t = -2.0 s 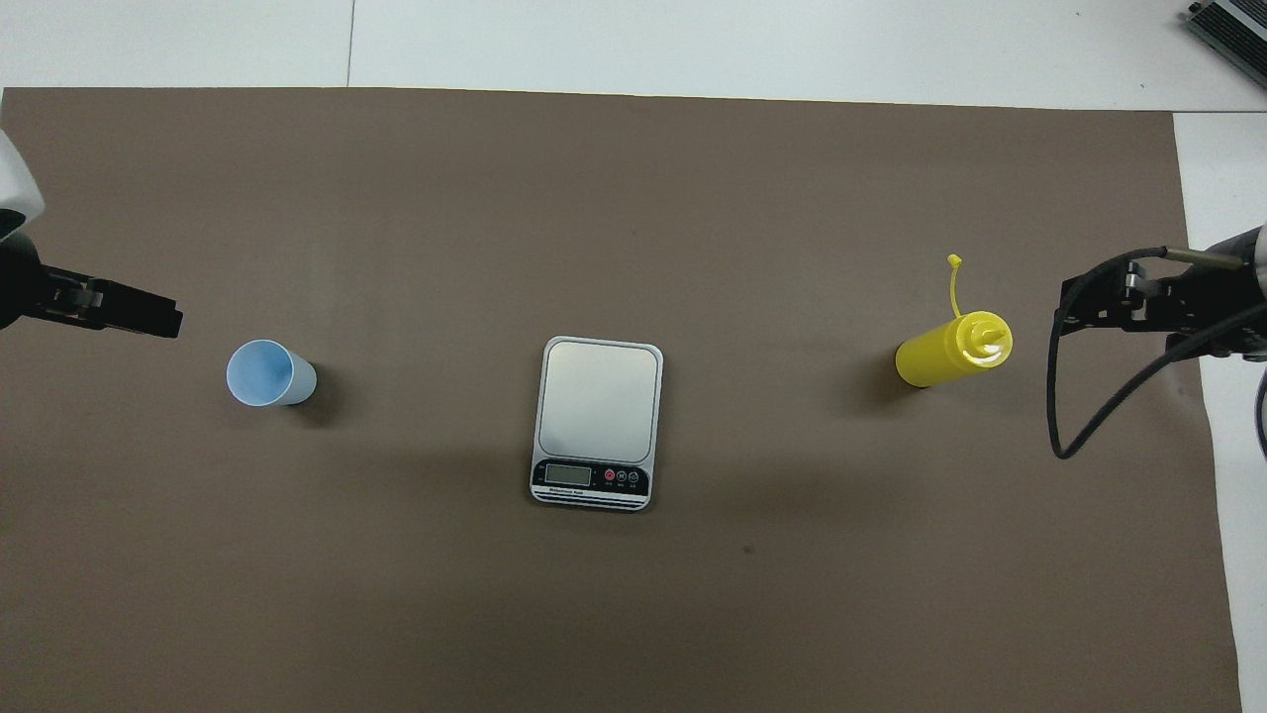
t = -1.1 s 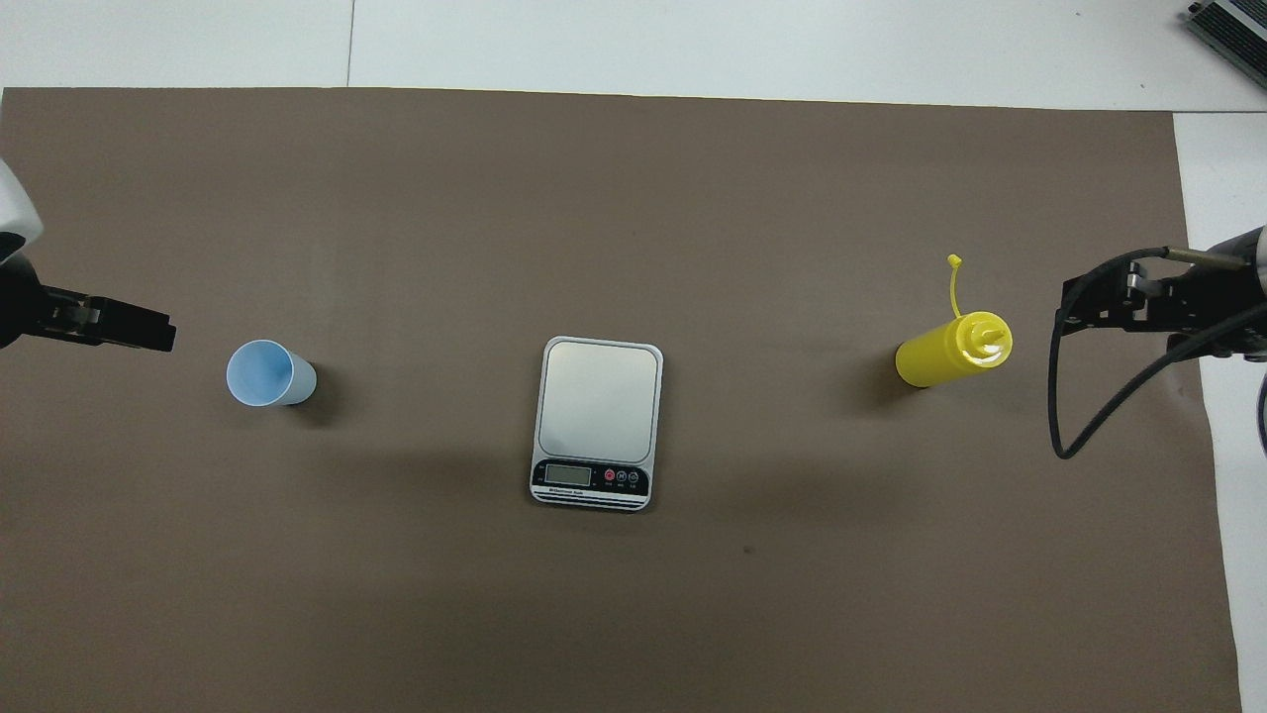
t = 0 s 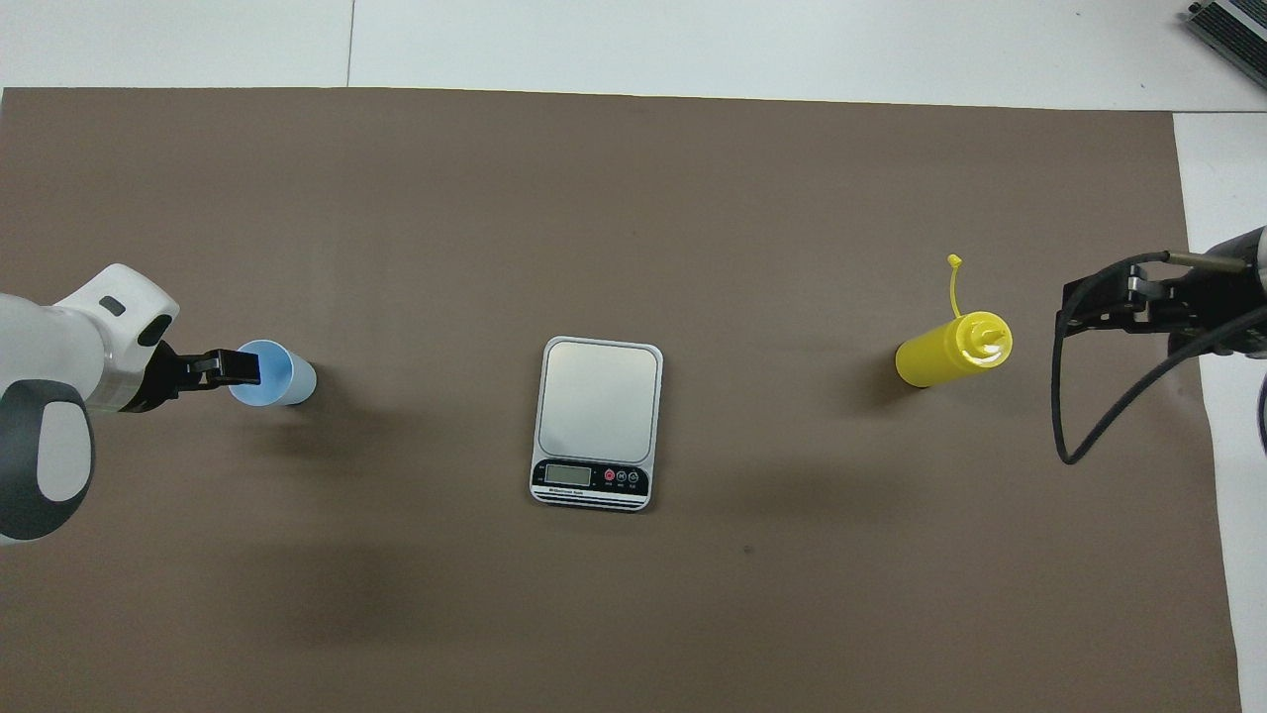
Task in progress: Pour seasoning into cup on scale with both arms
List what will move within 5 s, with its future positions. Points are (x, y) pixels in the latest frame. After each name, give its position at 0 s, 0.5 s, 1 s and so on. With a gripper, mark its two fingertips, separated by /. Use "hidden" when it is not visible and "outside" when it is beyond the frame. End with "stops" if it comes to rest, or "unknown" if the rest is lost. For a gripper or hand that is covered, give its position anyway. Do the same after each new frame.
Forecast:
blue cup: (271, 374) (271, 374) (271, 374) (252, 358) (267, 345) (339, 349) (475, 368) (585, 377) (603, 378) (599, 377) (592, 376)
robot's left gripper: (250, 371)/(173, 385) (274, 379)/(203, 396) (268, 385)/(233, 392) (227, 363)/(225, 363) (234, 344)/(231, 344) (306, 347)/(303, 347) (441, 364)/(439, 364) (572, 377)/(569, 377) (575, 374)/(572, 374) (571, 377)/(569, 377) (587, 368)/(531, 370)
robot's right gripper: (1170, 344)/(1064, 324) (1170, 344)/(1064, 324) (1170, 344)/(1064, 324) (1170, 344)/(1064, 324) (1170, 344)/(1064, 324) (1170, 344)/(1064, 324) (1180, 359)/(1073, 337) (1206, 355)/(1124, 288) (1135, 333)/(1097, 251) (1074, 322)/(1047, 247) (1013, 343)/(987, 275)

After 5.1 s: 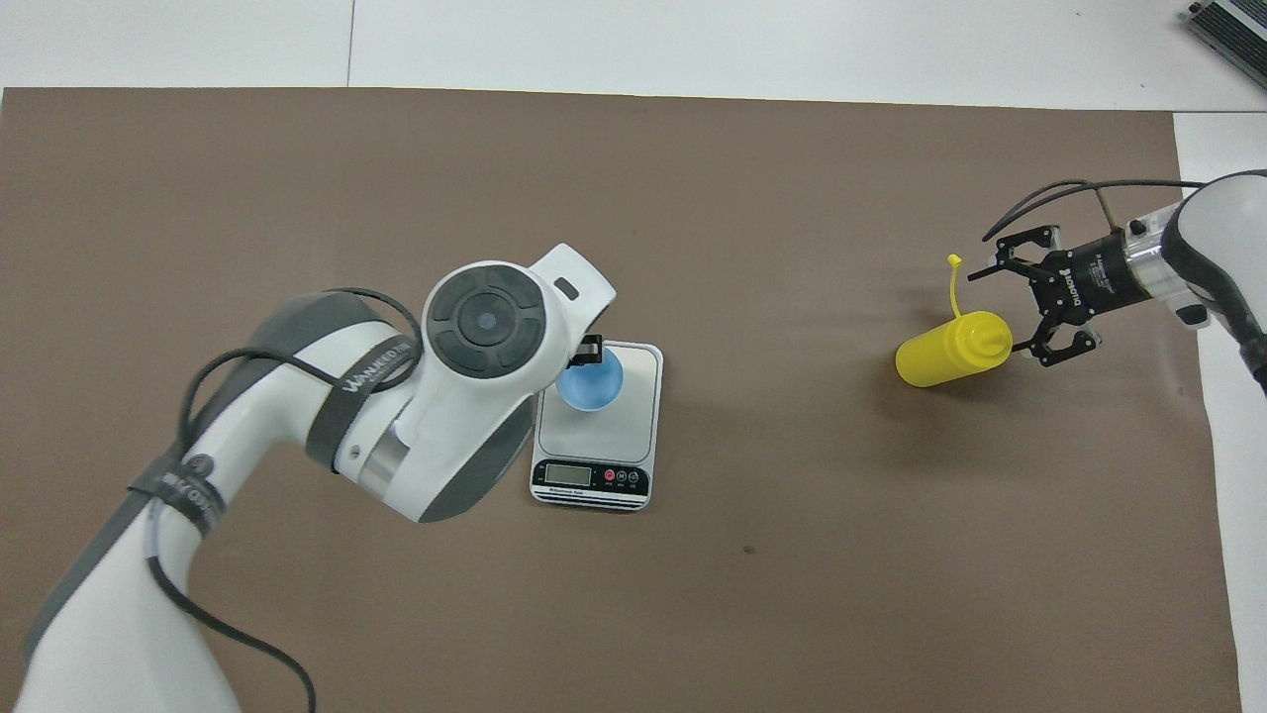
yellow squeeze bottle: (952, 351) (952, 351) (941, 347) (877, 301) (753, 284) (721, 266) (730, 230) (709, 231) (693, 236) (689, 236) (680, 239)
robot's left gripper: (569, 351)/(496, 354) (425, 318)/(334, 314) (249, 334)/(149, 317) (164, 330)/(51, 310) (166, 330)/(58, 315) (158, 351)/(48, 335) stops
robot's right gripper: (995, 347)/(969, 280) (961, 373)/(938, 305) (937, 374)/(920, 327) (868, 329)/(854, 284) (778, 307)/(764, 262) (749, 278)/(730, 234) (742, 247)/(713, 208) (713, 250)/(681, 215) (694, 262)/(660, 231) stops

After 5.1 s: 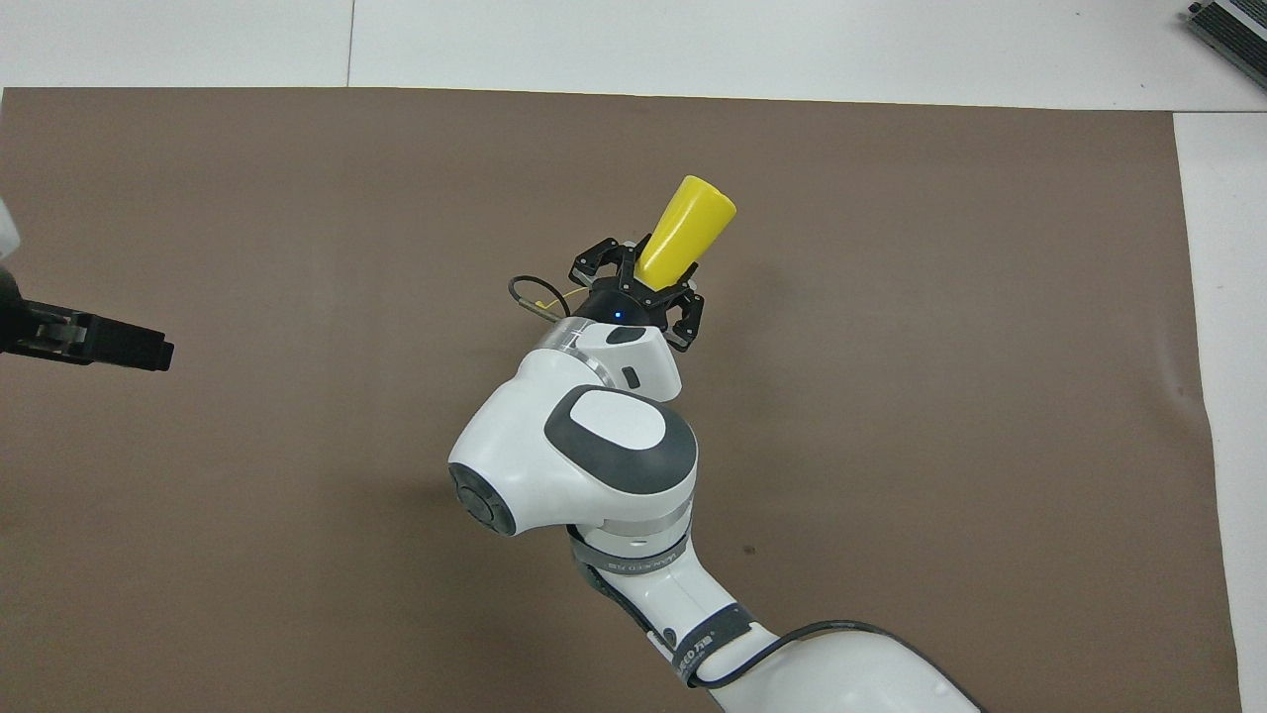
yellow squeeze bottle: (679, 240) (681, 245) (710, 256) (737, 266) (755, 287) (825, 297) (902, 324) (928, 355) (930, 366) stops
robot's right gripper: (688, 264)/(650, 238) (686, 271)/(648, 244) (708, 283)/(678, 246) (735, 294)/(718, 248) (782, 319)/(772, 270) (823, 327)/(815, 281) (904, 355)/(894, 310) (926, 383)/(914, 341) (937, 402)/(916, 335) (1012, 388)/(979, 316) (1083, 351)/(1020, 294)

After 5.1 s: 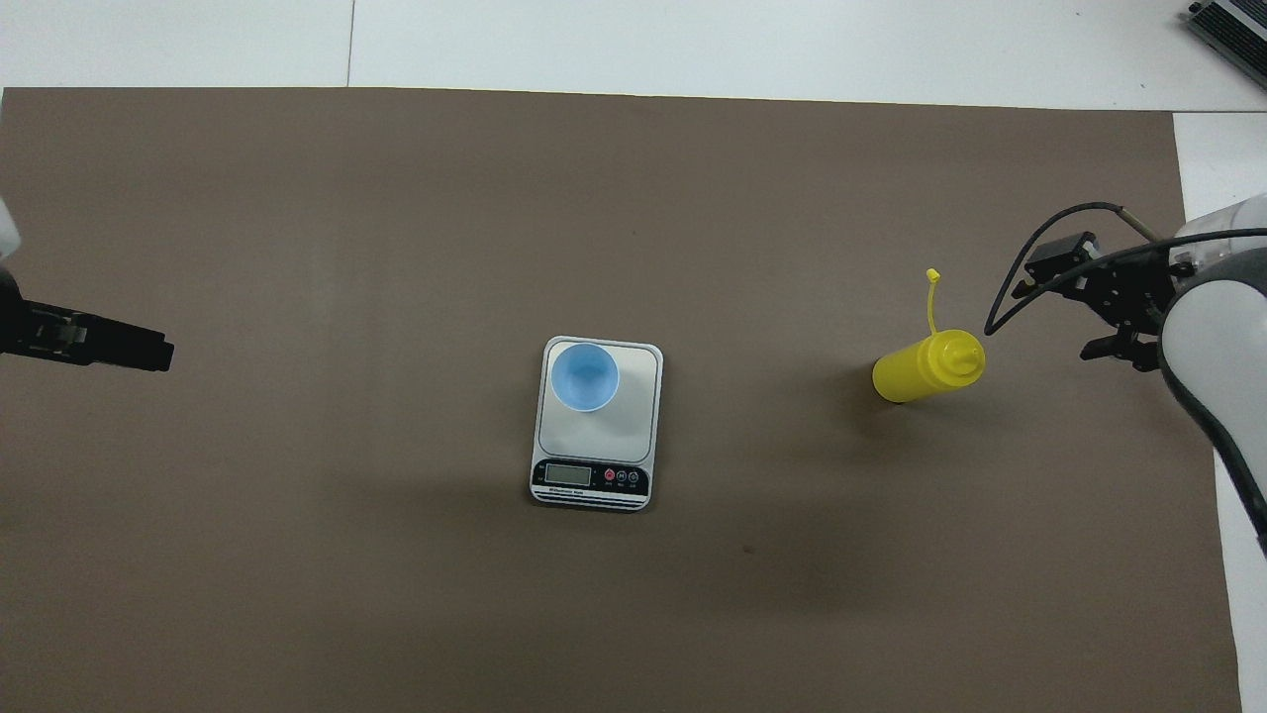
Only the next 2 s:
robot's right gripper: (1084, 345)/(1019, 290) (1100, 305)/(999, 284) (1150, 325)/(1044, 299) (1155, 344)/(1049, 318) (1152, 343)/(1046, 327)

